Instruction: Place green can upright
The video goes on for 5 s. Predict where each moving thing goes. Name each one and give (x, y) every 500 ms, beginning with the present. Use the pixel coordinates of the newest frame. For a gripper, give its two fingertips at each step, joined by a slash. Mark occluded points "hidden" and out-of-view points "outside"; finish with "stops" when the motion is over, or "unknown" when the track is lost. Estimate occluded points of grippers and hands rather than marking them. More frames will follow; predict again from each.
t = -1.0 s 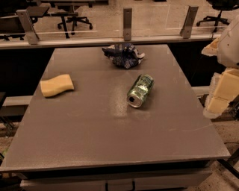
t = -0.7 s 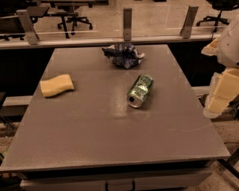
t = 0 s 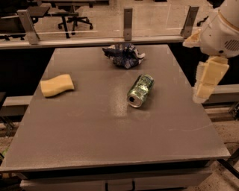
green can: (140, 91) (140, 91) (140, 91) (140, 91) (140, 91) (140, 91) (141, 90) (144, 86) (149, 78) (149, 75) (147, 72)
robot gripper: (183, 45)/(197, 101) (159, 44)/(184, 96) (136, 51)/(173, 95) (126, 63)/(168, 99) (118, 73)/(163, 104) (121, 85)/(152, 106) (126, 89)/(146, 103) (129, 83)/(146, 98) (134, 69)/(146, 88) (137, 61)/(144, 82) (139, 57)/(142, 78)

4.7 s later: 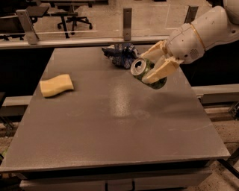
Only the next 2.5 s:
green can: (149, 73) (146, 72) (144, 72) (142, 74) (142, 76) (141, 78)
robot gripper: (139, 58)/(143, 81) (139, 57)/(142, 77) (139, 58)/(140, 75) (140, 60)/(139, 76) (141, 63)/(140, 77) (141, 65)/(140, 79)

